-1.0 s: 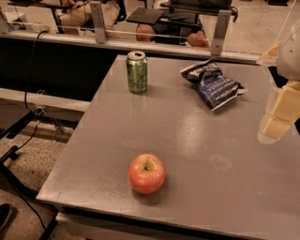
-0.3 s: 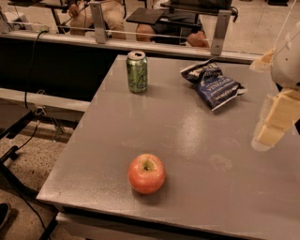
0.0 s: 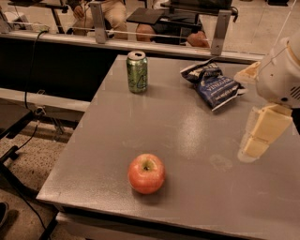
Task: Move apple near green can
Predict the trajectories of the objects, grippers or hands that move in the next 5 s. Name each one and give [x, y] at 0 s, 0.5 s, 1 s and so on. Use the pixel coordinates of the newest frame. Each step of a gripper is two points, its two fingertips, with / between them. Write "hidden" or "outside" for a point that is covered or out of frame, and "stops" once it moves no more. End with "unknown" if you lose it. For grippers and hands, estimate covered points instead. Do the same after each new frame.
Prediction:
red apple: [147, 174] [147, 174] [147, 174] [147, 174] [147, 174] [147, 171] [148, 162] [149, 153] [145, 131] [141, 118] [141, 107]
robot gripper: [246, 158]/[236, 78] [221, 176]/[209, 95] [197, 190]/[185, 108] [177, 202]/[166, 119] [163, 212]/[152, 129] [152, 213]/[142, 135] [150, 195]/[142, 134] [147, 177]/[142, 133] [142, 151]/[140, 117] [138, 134]/[137, 105] [136, 121]/[138, 96]

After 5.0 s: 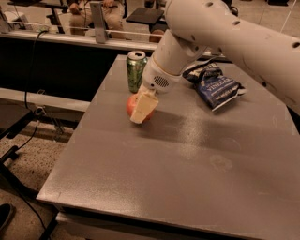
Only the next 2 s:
red apple: [141, 107] [142, 103] [145, 100] [146, 100] [148, 101]
robot gripper: [136, 121]/[138, 96] [137, 116]/[140, 92] [139, 112]/[142, 89] [140, 112]/[143, 89] [142, 113]/[145, 90]

